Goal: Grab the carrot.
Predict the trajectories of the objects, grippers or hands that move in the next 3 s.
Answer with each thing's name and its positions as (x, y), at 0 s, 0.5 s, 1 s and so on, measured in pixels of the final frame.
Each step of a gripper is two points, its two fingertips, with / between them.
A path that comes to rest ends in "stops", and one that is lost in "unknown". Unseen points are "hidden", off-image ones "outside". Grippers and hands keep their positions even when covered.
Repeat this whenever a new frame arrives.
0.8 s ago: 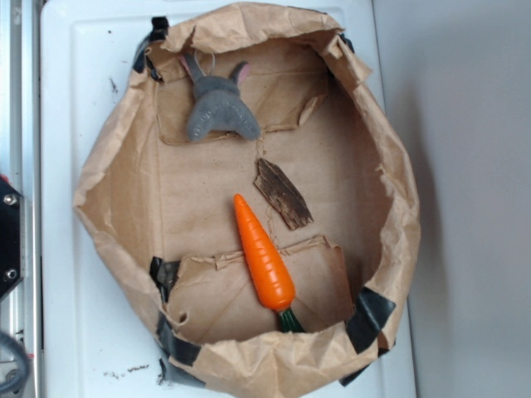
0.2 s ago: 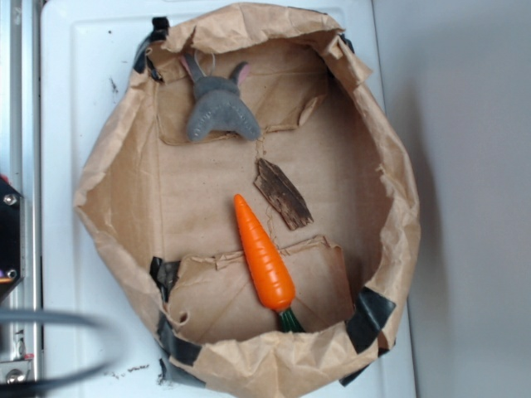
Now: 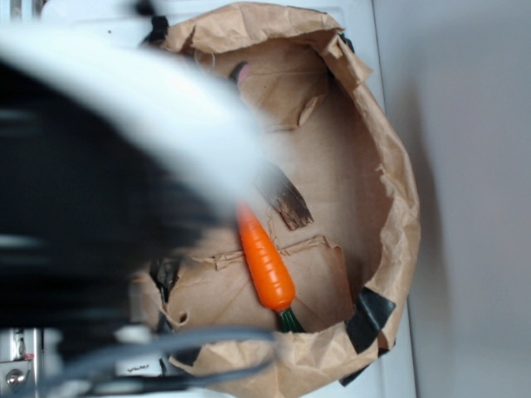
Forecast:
black robot gripper: (58, 207)/(158, 166) (259, 204)/(361, 147) (249, 206)/(340, 158) (235, 248)/(316, 208) (259, 283)/(297, 265) (237, 249)/(278, 229) (224, 228)/(267, 207)

